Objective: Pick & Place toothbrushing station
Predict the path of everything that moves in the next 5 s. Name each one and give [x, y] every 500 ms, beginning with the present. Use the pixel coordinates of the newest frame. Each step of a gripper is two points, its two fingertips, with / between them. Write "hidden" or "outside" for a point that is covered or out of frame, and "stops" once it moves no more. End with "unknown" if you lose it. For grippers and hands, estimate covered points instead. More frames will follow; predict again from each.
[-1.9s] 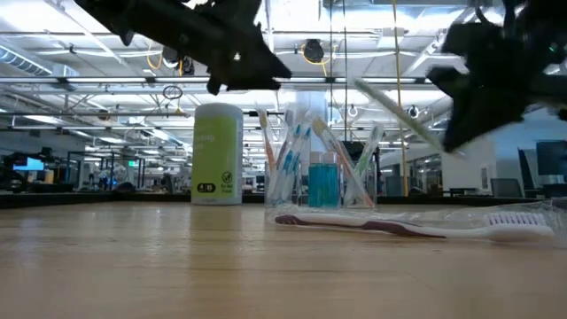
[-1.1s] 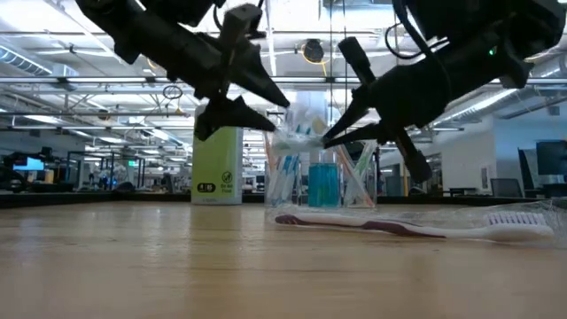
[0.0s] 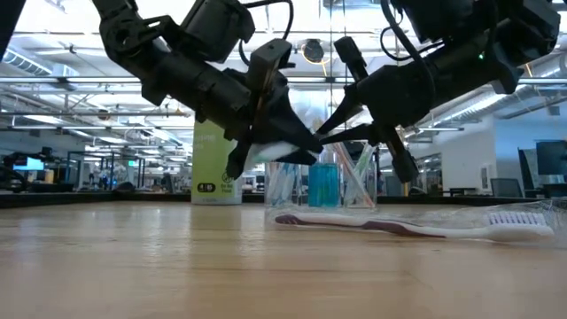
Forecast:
wrapped green and white toothbrush: [280, 151] [280, 155] [279, 159] [286, 154] [302, 130] [322, 97] [333, 71] [327, 64] [327, 61] [328, 61] [334, 69]
robot's left gripper: [316, 161]/[323, 149] [313, 165]/[314, 164] [312, 166]/[314, 164] [313, 165]/[314, 163] [324, 147]/[324, 146] [349, 101]/[350, 99] [362, 77]/[363, 74] [351, 68]/[351, 68] [351, 64]/[352, 62] [351, 65]/[352, 62] [349, 69]/[352, 64]
robot's right gripper: [320, 142]/[318, 138] [321, 144]/[317, 135] [321, 140]/[319, 130] [339, 82]/[339, 74] [380, 87]/[381, 89] [363, 80]/[362, 90] [349, 55]/[346, 71] [350, 54]/[346, 71] [336, 23]/[334, 41] [327, 29]/[326, 38] [326, 40]/[326, 41]

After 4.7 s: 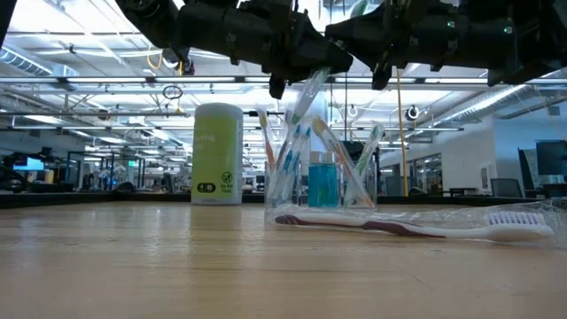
wrapped green and white toothbrush: [328, 61] [338, 74] [347, 87] [357, 99] [364, 138] [367, 152] [367, 151] [364, 151] [353, 152] stops
robot's left gripper: [349, 68]/[352, 63] [344, 82]/[349, 74] [323, 123]/[333, 112] [323, 123]/[333, 112] [322, 124]/[333, 113] [323, 123]/[333, 112] [323, 123]/[333, 112] [329, 117]/[336, 103] [334, 101]/[338, 81] [351, 53]/[352, 17] [426, 144]/[443, 125]
robot's right gripper: [327, 32]/[327, 35] [325, 54]/[325, 54] [332, 81]/[332, 82] [341, 73]/[341, 73] [354, 107]/[355, 108] [365, 134]/[365, 134] [358, 122]/[363, 124] [377, 120]/[380, 124] [404, 134]/[406, 142] [392, 111]/[393, 123] [390, 107]/[392, 120]

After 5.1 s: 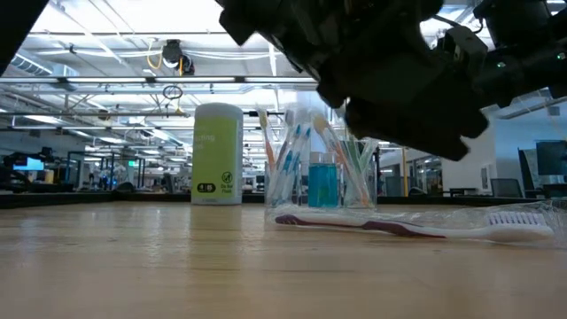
wrapped purple and white toothbrush: [415, 225] [420, 225] [423, 226] [388, 174] [331, 89] [294, 62] [287, 124] [283, 148] [282, 155] stops
robot's left gripper: [455, 154]/[473, 131] [440, 187]/[451, 176] [454, 248]/[459, 262] [424, 158]/[424, 157] outside [307, 20]/[307, 20] [302, 82]/[302, 82] [288, 124]/[288, 124] [278, 140]/[278, 140] [269, 128]/[279, 127] [260, 95]/[272, 92]
robot's right gripper: [390, 107]/[392, 120] [390, 107]/[392, 120] [391, 108]/[392, 121] [391, 110]/[393, 122] [393, 114]/[394, 126] [393, 115]/[395, 127] [393, 115]/[394, 126] [393, 115]/[394, 127] [393, 114]/[394, 126] [387, 86]/[384, 94] outside

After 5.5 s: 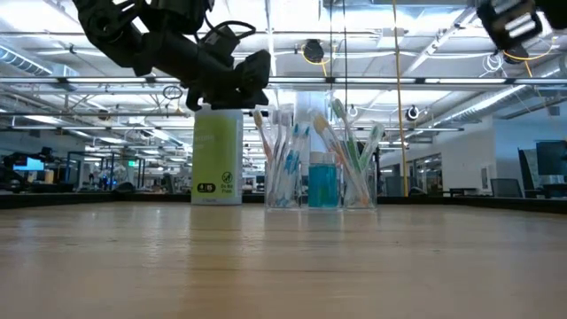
wrapped pale grey-green toothbrush: hidden hidden hidden hidden hidden [380, 48] [362, 100] [358, 134] [357, 152] stops
robot's left gripper: [256, 104]/[269, 101] [256, 107]/[268, 102] [256, 107]/[268, 102] [256, 107]/[268, 102] [256, 108]/[268, 102] [259, 110]/[271, 104] [265, 109]/[277, 104] [264, 113]/[276, 108] [262, 118]/[274, 114] [264, 122]/[275, 117] [268, 115]/[278, 109]
robot's right gripper: outside outside outside outside outside outside [353, 64]/[353, 65] [345, 90]/[345, 90] [350, 124]/[350, 124] [351, 131]/[355, 131] [351, 99]/[359, 101]

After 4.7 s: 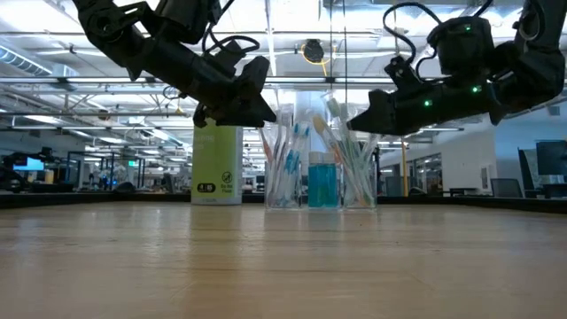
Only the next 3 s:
robot's left gripper: [264, 124]/[275, 119] [252, 96]/[261, 91] [184, 58]/[187, 55] [152, 44]/[152, 43] [137, 65]/[136, 65] [127, 55]/[125, 54] [128, 56]/[126, 55]
robot's right gripper: [349, 127]/[356, 127] [360, 78]/[366, 80] [404, 39]/[402, 43] [438, 48]/[438, 49] [457, 59]/[457, 59] [457, 73]/[457, 73] [457, 73]/[457, 73]

